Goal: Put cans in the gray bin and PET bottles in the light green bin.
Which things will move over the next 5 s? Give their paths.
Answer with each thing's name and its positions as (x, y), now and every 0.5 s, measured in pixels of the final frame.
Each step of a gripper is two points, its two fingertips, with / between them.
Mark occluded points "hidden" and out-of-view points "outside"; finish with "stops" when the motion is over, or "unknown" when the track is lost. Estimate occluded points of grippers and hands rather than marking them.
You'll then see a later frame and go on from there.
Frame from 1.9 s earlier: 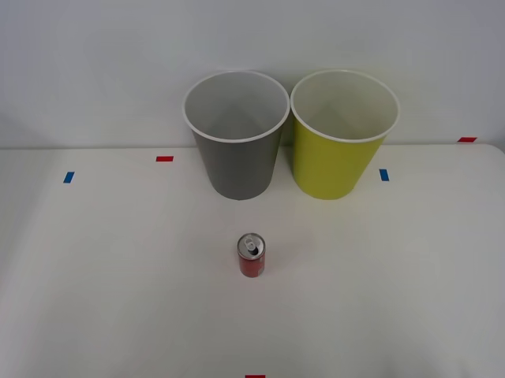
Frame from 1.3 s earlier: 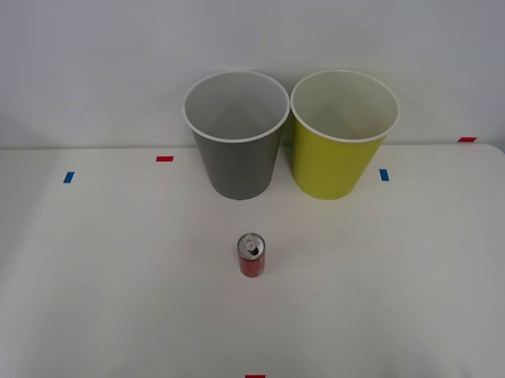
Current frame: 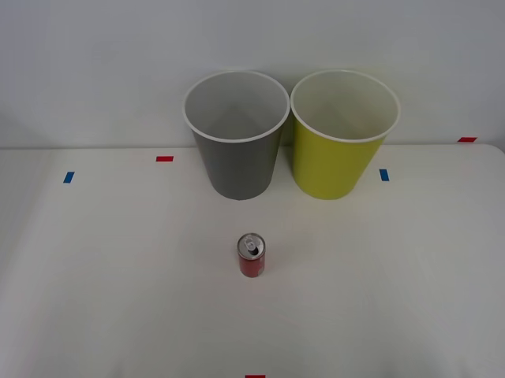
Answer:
robot's left gripper: outside outside (123, 355)/(71, 330) (166, 333)/(120, 301) (201, 308)/(162, 272) (231, 293)/(193, 257) (251, 284)/(214, 248) (267, 273)/(231, 238) (276, 264)/(240, 231) (267, 252)/(253, 238) (261, 246)/(260, 245)

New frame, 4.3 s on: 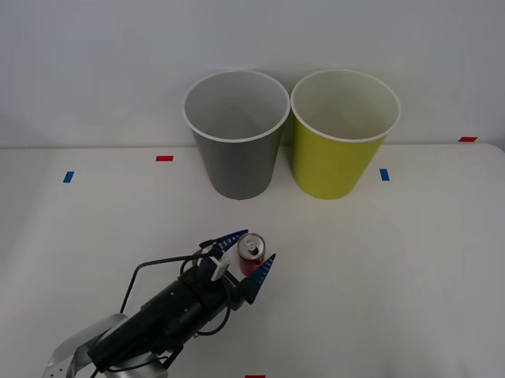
red soda can: (252, 255) (251, 254) (252, 248) (249, 229) (223, 194) (181, 152) (174, 89) (208, 52) (237, 46) (246, 66) (244, 102)
robot's left gripper: (272, 256)/(248, 234) (261, 246)/(260, 245) (262, 243)/(261, 242) (259, 220)/(258, 219) (238, 198)/(237, 197) (195, 147)/(194, 145) (188, 82)/(186, 81) (224, 47)/(222, 46) (254, 36)/(253, 35) (258, 45)/(257, 44) (261, 41)/(259, 40)

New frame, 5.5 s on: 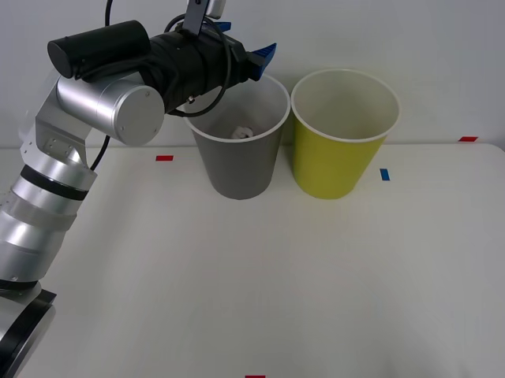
robot's left gripper: (272, 48)/(232, 28) (256, 35)/(207, 7) (221, 79)/(172, 52) (198, 147)/(150, 122) (177, 208)/(125, 185) (170, 225)/(115, 207) (162, 262)/(106, 245) (147, 315)/(88, 299) (134, 346)/(70, 333) (130, 347)/(65, 336) (130, 347)/(65, 336)

